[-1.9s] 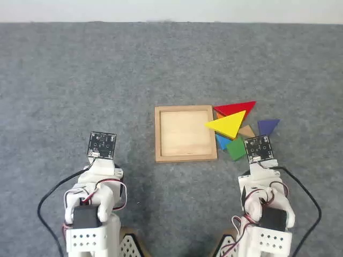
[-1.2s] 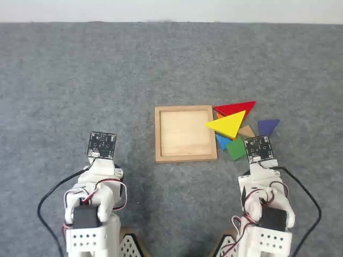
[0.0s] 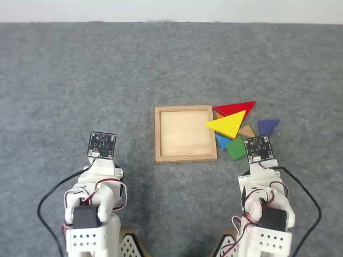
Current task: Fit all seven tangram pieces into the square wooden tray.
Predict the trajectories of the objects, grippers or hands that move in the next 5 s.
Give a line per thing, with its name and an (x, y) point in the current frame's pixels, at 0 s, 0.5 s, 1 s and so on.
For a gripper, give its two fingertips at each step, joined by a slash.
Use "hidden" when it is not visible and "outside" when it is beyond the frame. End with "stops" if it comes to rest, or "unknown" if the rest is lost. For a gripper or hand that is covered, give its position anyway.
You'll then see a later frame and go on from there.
right gripper: (253, 163)/(257, 163) (253, 163)/(257, 163) (253, 163)/(257, 163) (253, 163)/(257, 163) (253, 163)/(257, 163) (253, 163)/(257, 163) (253, 163)/(257, 163) (254, 155)/(258, 154) (255, 147)/(259, 146) (256, 138)/(260, 137) (244, 135)/(250, 129)

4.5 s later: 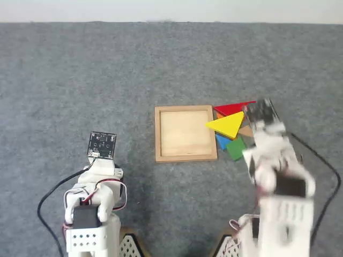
yellow large triangle: (228, 124) (228, 124) (228, 124) (228, 124) (234, 125) (244, 128) (246, 128) hidden hidden hidden hidden
red large triangle: (236, 110) hidden hidden hidden hidden hidden hidden hidden (270, 122) stops
orange parallelogram: (227, 124) hidden hidden hidden hidden (236, 122) stops
right gripper: (256, 138)/(260, 137) (244, 135)/(250, 129) (231, 131)/(240, 120) (229, 131)/(239, 116) (236, 133)/(247, 117) (244, 136)/(256, 121) (245, 138)/(257, 123) stops

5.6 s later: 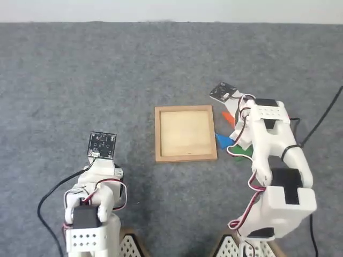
yellow large triangle: hidden hidden (244, 128) (247, 123) hidden (187, 120) stops
right gripper: (244, 138)/(254, 125) (243, 137)/(253, 125) (243, 135)/(252, 124) (238, 127)/(247, 116) (209, 121)/(217, 109) (192, 126)/(196, 112) (185, 128)/(189, 113) (185, 123)/(195, 109) (191, 119)/(201, 110) (187, 125)/(195, 119) (185, 130)/(190, 127)

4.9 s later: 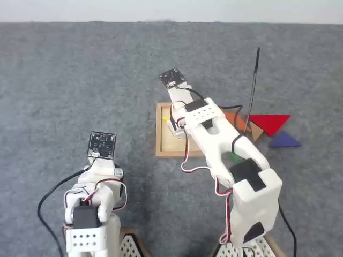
yellow large triangle: (187, 122) (187, 120) (187, 114) stops
tan small triangle: (256, 131) (256, 131) (256, 131) (256, 131) (256, 131) (256, 131) (256, 131) (256, 131) (256, 131) (254, 132) (248, 134)
right gripper: (184, 130)/(190, 127) (185, 129)/(190, 126) (188, 123)/(192, 121) (187, 120)/(192, 118) (217, 112)/(222, 110) (261, 127)/(265, 123) (271, 132)/(273, 120) (273, 131)/(274, 114) (275, 131)/(275, 114) (276, 131)/(276, 114) (272, 133)/(276, 116)

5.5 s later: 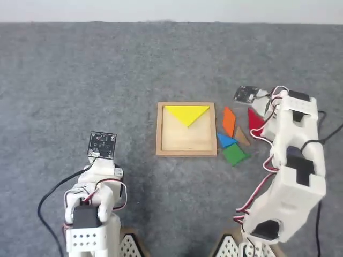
red large triangle: (260, 126) (263, 122) (255, 126) (255, 127) (255, 127) (255, 127) (256, 128) (257, 129) (257, 130) (257, 131) (256, 139)
tan small triangle: (241, 137) (241, 137) (241, 137) (241, 137) (241, 137) (241, 137) (242, 138) (242, 139) (242, 140) (243, 142) (243, 150)
purple medium triangle: (289, 150) (288, 150) (283, 152) (281, 152) (281, 152) hidden hidden hidden hidden hidden hidden
right gripper: (268, 134)/(276, 119) (262, 131)/(277, 120) (254, 134)/(269, 126) (246, 119)/(263, 115) (243, 121)/(262, 117) (240, 118)/(259, 115) (240, 119)/(260, 117) (244, 123)/(264, 121) (243, 124)/(263, 120) (244, 126)/(263, 120) (248, 130)/(266, 126)

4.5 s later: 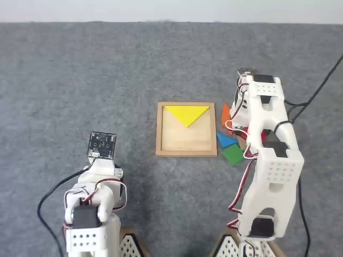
red large triangle: (257, 131) (256, 139) (256, 141) (256, 143) (256, 143) (255, 142) (254, 141) (256, 138) (260, 134) (264, 130) (265, 129)
green square: (234, 154) (232, 156) (230, 156) (229, 158) (228, 160) (227, 161) (225, 162) stops
tan small triangle: (243, 142) (243, 150) (244, 152) (244, 155) stops
purple medium triangle: hidden hidden hidden (280, 155) (280, 155) (279, 154) (278, 153) (278, 152) hidden hidden (286, 143)
right gripper: (244, 126)/(263, 120) (248, 130)/(266, 126) (247, 136)/(265, 131) (245, 142)/(263, 135) (244, 143)/(262, 136) (244, 142)/(262, 134) (244, 140)/(262, 132) (248, 137)/(265, 130) (257, 132)/(274, 128) (266, 127)/(283, 126) (257, 120)/(276, 122)

